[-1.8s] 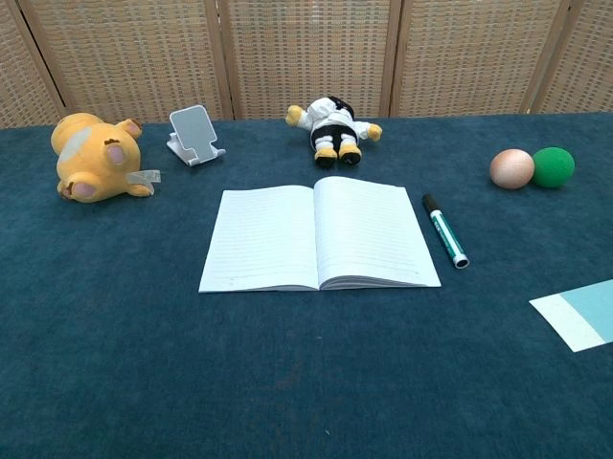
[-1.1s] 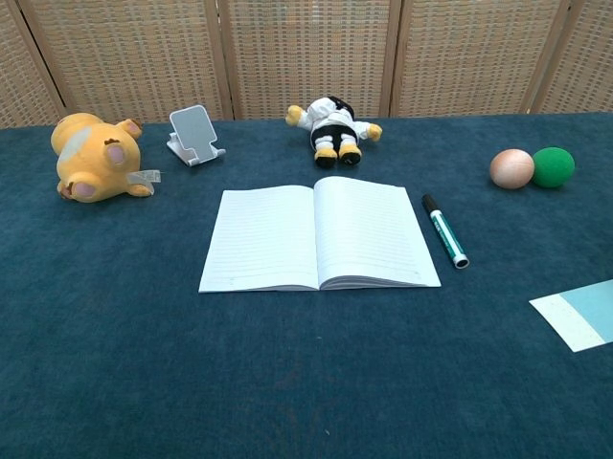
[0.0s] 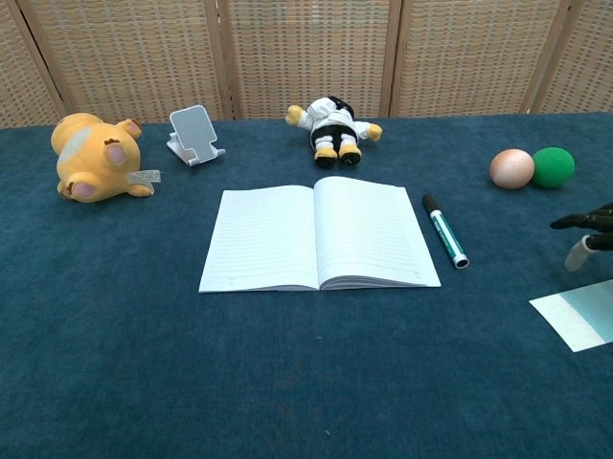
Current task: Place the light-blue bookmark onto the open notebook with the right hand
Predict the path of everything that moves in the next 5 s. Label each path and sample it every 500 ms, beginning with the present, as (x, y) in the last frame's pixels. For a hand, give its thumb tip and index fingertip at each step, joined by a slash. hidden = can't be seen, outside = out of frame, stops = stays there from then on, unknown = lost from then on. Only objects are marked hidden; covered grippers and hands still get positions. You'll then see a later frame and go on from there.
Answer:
light-blue bookmark with pink tassel: (611, 306) (611, 306) (611, 306) (611, 306) (611, 309) (611, 305) (611, 299) (611, 277) (596, 226) (510, 147) (386, 131)
five-fingered robot hand: (611, 325)/(570, 268) (611, 335)/(561, 275) (611, 340)/(553, 280) (611, 345)/(551, 287) (611, 345)/(558, 295) (611, 342)/(559, 290) (611, 337)/(561, 284) (611, 312)/(563, 257) (600, 258)/(543, 202) (517, 175)/(456, 125) (398, 159)/(336, 122)

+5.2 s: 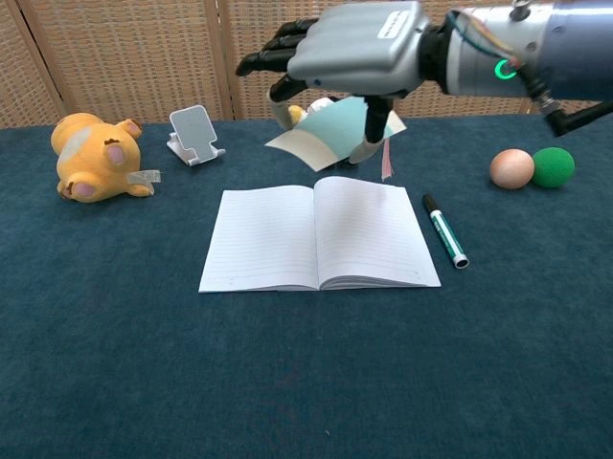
light-blue bookmark with pink tassel: (337, 132) (272, 169) (279, 179) (276, 194) (265, 223) (259, 238) (259, 238) (261, 239) (268, 240) (291, 236) (292, 236)
five-fingered robot hand: (351, 161)/(288, 129) (296, 194)/(231, 187) (301, 210)/(241, 209) (301, 228)/(241, 231) (295, 226)/(215, 242) (296, 200)/(210, 221) (298, 205)/(238, 215) (299, 220)/(252, 226) (308, 237)/(259, 240) (334, 236)/(284, 240) (355, 232)/(305, 236)

